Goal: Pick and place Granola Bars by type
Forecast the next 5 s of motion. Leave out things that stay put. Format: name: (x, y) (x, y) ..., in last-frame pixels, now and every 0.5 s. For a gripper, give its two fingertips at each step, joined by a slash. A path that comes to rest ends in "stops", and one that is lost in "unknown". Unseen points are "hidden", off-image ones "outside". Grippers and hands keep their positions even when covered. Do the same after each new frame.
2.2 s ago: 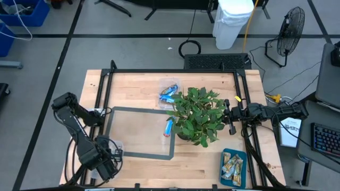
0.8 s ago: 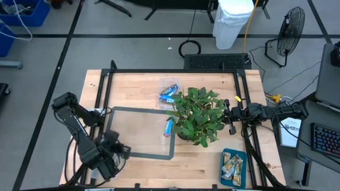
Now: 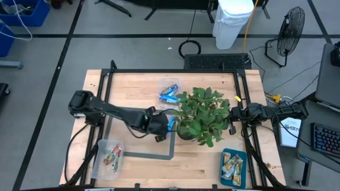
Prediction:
pink and blue granola bar: (170, 127) (170, 127) (170, 127) (169, 128) (169, 127) (168, 127) (163, 125) (160, 125) stops
robot's left gripper: (163, 119)/(165, 124) (167, 121)/(168, 125) (167, 123)/(167, 123) (173, 128)/(173, 128) (173, 130)/(173, 130) (170, 129)/(170, 129) (161, 130)/(161, 130) (146, 126)/(146, 126) (157, 128)/(159, 131) (157, 126)/(161, 130) (162, 128)/(166, 132)

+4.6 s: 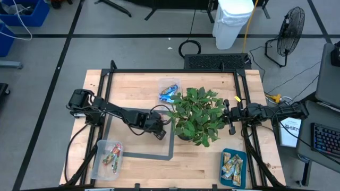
robot's left gripper: (158, 126)/(162, 130) (161, 128)/(165, 132) (159, 127)/(163, 131) (160, 128)/(164, 131) (162, 129)/(162, 129) (162, 129)/(162, 129) (162, 129)/(162, 129) (162, 129)/(162, 129) (163, 122)/(163, 122) (142, 121)/(142, 121) (123, 152)/(123, 152)

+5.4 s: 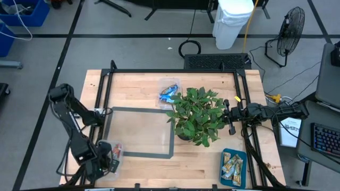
robot's left gripper: (108, 168)/(109, 168) (114, 165)/(116, 167) (111, 166)/(114, 167) (124, 127)/(126, 129) (148, 110)/(149, 114) (142, 98)/(143, 101) (137, 97)/(138, 100) (135, 101)/(135, 104) stops

